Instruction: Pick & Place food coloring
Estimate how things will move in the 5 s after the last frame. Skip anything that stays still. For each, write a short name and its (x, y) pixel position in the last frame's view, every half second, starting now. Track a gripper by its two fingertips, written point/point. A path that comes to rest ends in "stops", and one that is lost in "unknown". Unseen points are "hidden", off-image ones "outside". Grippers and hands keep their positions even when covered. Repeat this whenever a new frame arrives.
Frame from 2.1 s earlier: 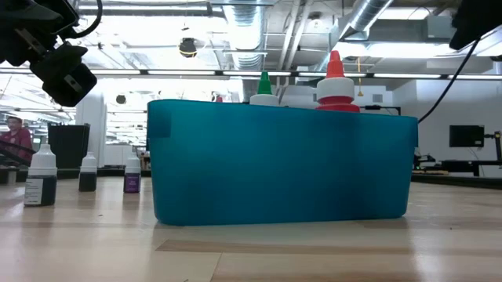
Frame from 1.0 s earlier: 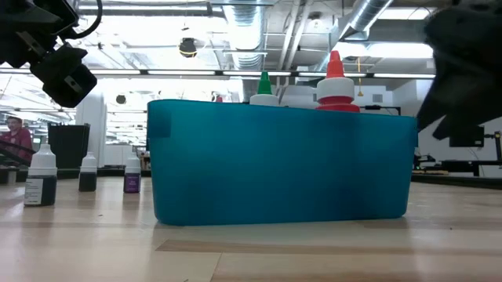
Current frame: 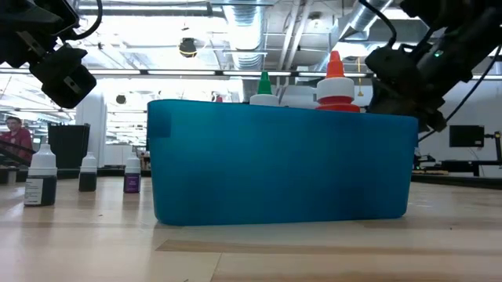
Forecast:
robot's left gripper: (85, 53)/(61, 24) (85, 53)/(61, 24) (78, 49)/(51, 20) stops
robot's right gripper: (358, 137)/(372, 146) (362, 141)/(371, 147) (359, 138)/(370, 145) (363, 128)/(376, 136) (369, 146)/(382, 152) (358, 170)/(373, 173) (355, 183)/(372, 187) (355, 187)/(371, 191) (356, 189)/(371, 191) (358, 190)/(369, 191) (361, 190)/(365, 191)

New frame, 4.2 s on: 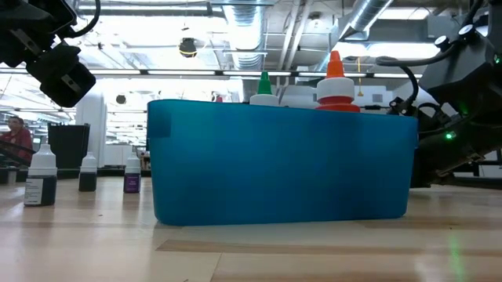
robot's left gripper: (78, 50)/(51, 21) (78, 50)/(51, 21) (78, 50)/(51, 21) (77, 50)/(49, 20) (70, 47)/(41, 16) (69, 49)/(40, 18) (69, 49)/(40, 17) (69, 52)/(40, 21) (68, 56)/(39, 25) (67, 60)/(39, 30) (67, 60)/(39, 30)
robot's right gripper: (356, 189)/(371, 191) (361, 191)/(367, 191) (360, 189)/(364, 190) (333, 159)/(336, 162) (310, 77)/(311, 82) outside outside (262, 63)/(265, 69) (281, 109)/(284, 112) (288, 124)/(290, 127) (288, 140)/(290, 142)

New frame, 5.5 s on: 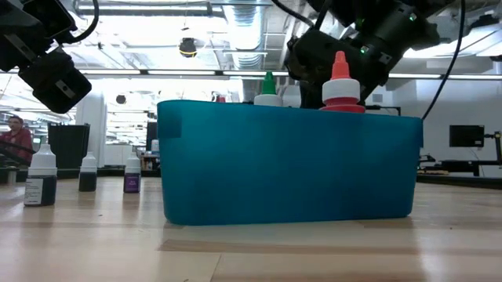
teal plastic bin: (289, 162) (289, 162) (302, 163) (307, 164) (310, 164) stops
robot's right gripper: (285, 155)/(287, 157) (285, 155)/(287, 158) (290, 160)/(292, 162) (293, 163)/(296, 166) (293, 163)/(295, 166) (293, 163)/(295, 166) (294, 163)/(297, 167) (295, 164)/(298, 168) (287, 148)/(290, 152) (282, 126)/(285, 130) (272, 78)/(274, 83)

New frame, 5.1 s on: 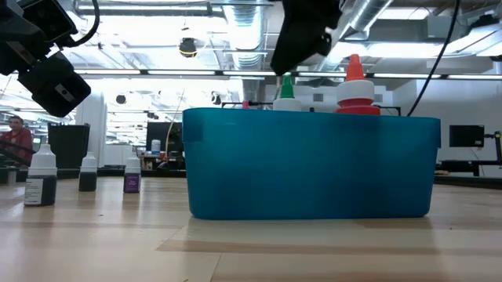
robot's right gripper: (275, 71)/(277, 76) (287, 57)/(289, 63) (301, 65)/(302, 69) (332, 96)/(333, 97) (415, 75)/(417, 75) outside outside outside outside outside outside

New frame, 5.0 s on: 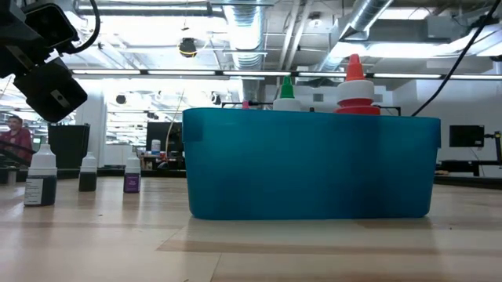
robot's left gripper: (65, 72)/(40, 42) (65, 72)/(40, 42) (65, 72)/(40, 43) (65, 73)/(39, 43) (65, 73)/(40, 43) (64, 73)/(41, 42) (64, 73)/(41, 42) (64, 72)/(41, 41) (64, 72)/(42, 40) (65, 72)/(44, 41) (74, 75)/(56, 46)

